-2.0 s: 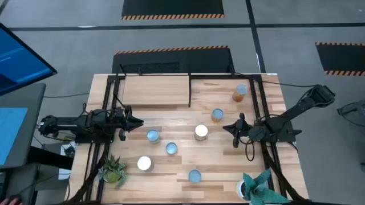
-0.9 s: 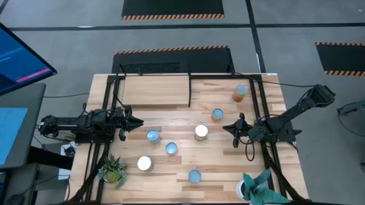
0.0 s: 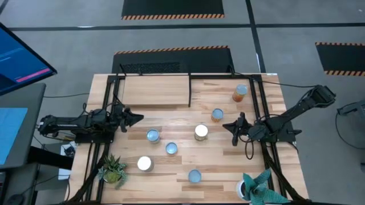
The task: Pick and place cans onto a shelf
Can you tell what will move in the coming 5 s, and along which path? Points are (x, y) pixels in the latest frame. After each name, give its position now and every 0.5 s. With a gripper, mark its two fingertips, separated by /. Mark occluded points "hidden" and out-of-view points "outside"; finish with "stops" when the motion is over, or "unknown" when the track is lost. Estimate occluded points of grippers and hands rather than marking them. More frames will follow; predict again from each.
robot's left gripper: (144, 116)/(144, 117) (142, 108)/(142, 109) (145, 122)/(145, 123) (128, 97)/(127, 99) (140, 88)/(141, 90) (158, 94)/(159, 96) (167, 106)/(168, 108) (168, 108)/(169, 110) stops
robot's right gripper: (222, 125)/(223, 124) (221, 125)/(221, 125) (220, 123)/(221, 123) (234, 93)/(234, 92) (225, 69)/(226, 68) (239, 73)/(240, 72) (239, 87)/(240, 86) (245, 86)/(246, 85) (238, 89)/(243, 86) (233, 91)/(241, 88) (235, 94)/(241, 91)

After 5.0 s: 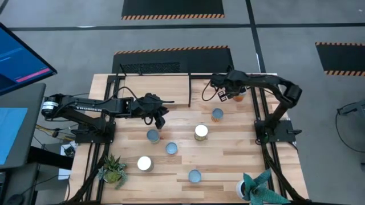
orange can with silver lid: (240, 93) (238, 95) hidden (202, 74) (184, 65) (169, 69) hidden hidden hidden hidden (175, 91)
robot's left gripper: (168, 109)/(169, 111) (168, 109)/(169, 111) (168, 113)/(169, 115) (152, 115)/(153, 117) (138, 112)/(139, 114) (135, 112)/(136, 114) (138, 115)/(140, 117) stops
robot's right gripper: (235, 94)/(241, 91) (236, 94)/(237, 94) (228, 93)/(228, 93) (203, 70)/(203, 70) (185, 62)/(185, 62) (166, 64)/(166, 64) (168, 81)/(168, 81) (168, 87)/(168, 87) (172, 90)/(172, 90) (173, 93)/(173, 91) (172, 92)/(172, 88)

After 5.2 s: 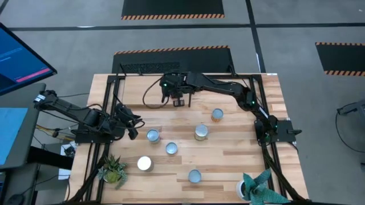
orange can with silver lid: (175, 91) (175, 91) (175, 91) (173, 91) (163, 89) (147, 88) (147, 88) (144, 87) (140, 87) (136, 87) (135, 87)
robot's left gripper: (142, 117)/(143, 119) (161, 93)/(162, 96) (179, 87)/(180, 89) (183, 87)/(183, 89) (171, 84)/(171, 86) (152, 80)/(153, 82) (156, 78)/(157, 80) (154, 81)/(154, 83) (140, 79)/(140, 81) (145, 76)/(146, 78) (144, 81)/(145, 83)
robot's right gripper: (174, 91)/(174, 86) (204, 93)/(206, 88) (222, 103)/(225, 98) (230, 118)/(233, 112) (233, 119)/(235, 113) (233, 120)/(235, 114) (235, 121)/(237, 114) (230, 119)/(232, 113) stops

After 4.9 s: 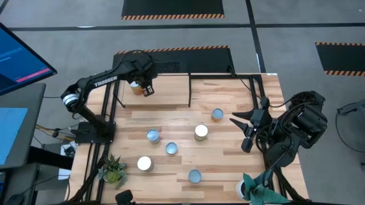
orange can with silver lid: (136, 87) (132, 88) hidden hidden hidden hidden (130, 81) stops
robot's left gripper: (147, 81)/(148, 83) (138, 81)/(139, 83) (137, 81)/(138, 84) (128, 94)/(128, 96) (130, 95)/(130, 96) (128, 88)/(128, 89) (130, 83)/(130, 84) (136, 84)/(136, 85) (149, 109)/(149, 110) (147, 124)/(147, 124) (139, 138)/(141, 142)

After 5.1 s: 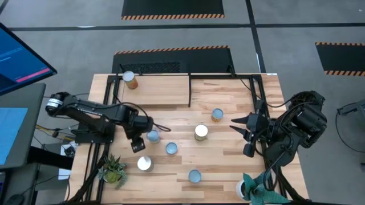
teal can with white lid: (145, 164) (145, 164) (145, 164) (145, 164) (145, 164) hidden hidden (134, 107) hidden hidden (131, 94)
robot's left gripper: (139, 143)/(140, 148) (140, 151)/(144, 157) (140, 154)/(143, 161) (140, 153)/(144, 161) (141, 157)/(143, 159) (142, 155)/(142, 155) (133, 135)/(133, 135) (134, 109)/(134, 109) (128, 91)/(128, 91) stops
robot's right gripper: (230, 126)/(231, 120) (229, 125)/(231, 119) (227, 121)/(229, 115) (227, 121)/(229, 115) (227, 121)/(229, 115) (227, 121)/(229, 115) (227, 121)/(229, 115) (227, 121)/(229, 115) (227, 121)/(229, 115) (225, 116)/(228, 110) (225, 114)/(227, 108)

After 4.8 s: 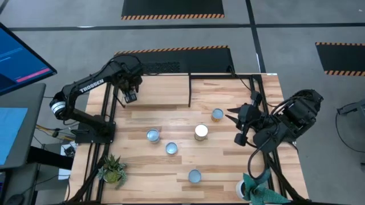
robot's left gripper: (128, 89)/(128, 89) (128, 88)/(128, 88) (128, 89)/(128, 89) (128, 89)/(128, 89) (127, 87)/(127, 87) (127, 86)/(128, 87) (136, 91)/(137, 92) (136, 98)/(136, 98) (133, 94)/(133, 94) (147, 100)/(147, 100) (136, 123)/(136, 123)
robot's right gripper: (225, 115)/(227, 109) (225, 114)/(227, 108) (225, 114)/(227, 108) (225, 114)/(227, 108) (225, 114)/(227, 108) (225, 117)/(227, 111) (225, 117)/(227, 111) (225, 116)/(227, 111) (225, 116)/(227, 110) (224, 115)/(226, 109) (210, 106)/(213, 101)

